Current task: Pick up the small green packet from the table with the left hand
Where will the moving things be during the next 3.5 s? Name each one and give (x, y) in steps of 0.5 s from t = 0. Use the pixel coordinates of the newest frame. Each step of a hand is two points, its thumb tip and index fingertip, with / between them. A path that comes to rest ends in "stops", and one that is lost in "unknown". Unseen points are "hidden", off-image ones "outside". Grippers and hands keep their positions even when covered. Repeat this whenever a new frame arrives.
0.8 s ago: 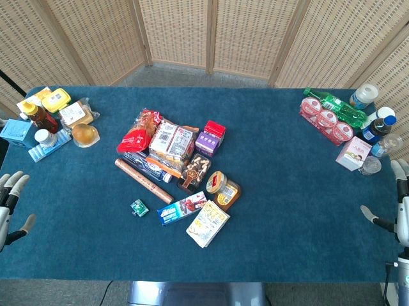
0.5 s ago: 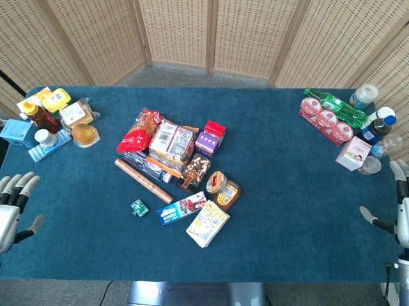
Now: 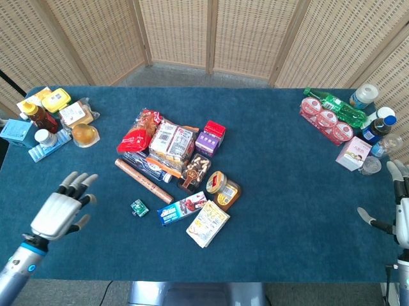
left hand: (88, 216)/(95, 201) (108, 212)/(123, 189) (120, 213)/(135, 195) (131, 214)/(146, 199) (135, 213)/(150, 199) (137, 212)/(150, 203) (136, 211)/(147, 203) (129, 202)/(141, 194)
right hand: (359, 208)/(388, 163) (359, 208)/(389, 162) (360, 208)/(392, 162) (362, 208)/(395, 161) (364, 207)/(399, 161) stops

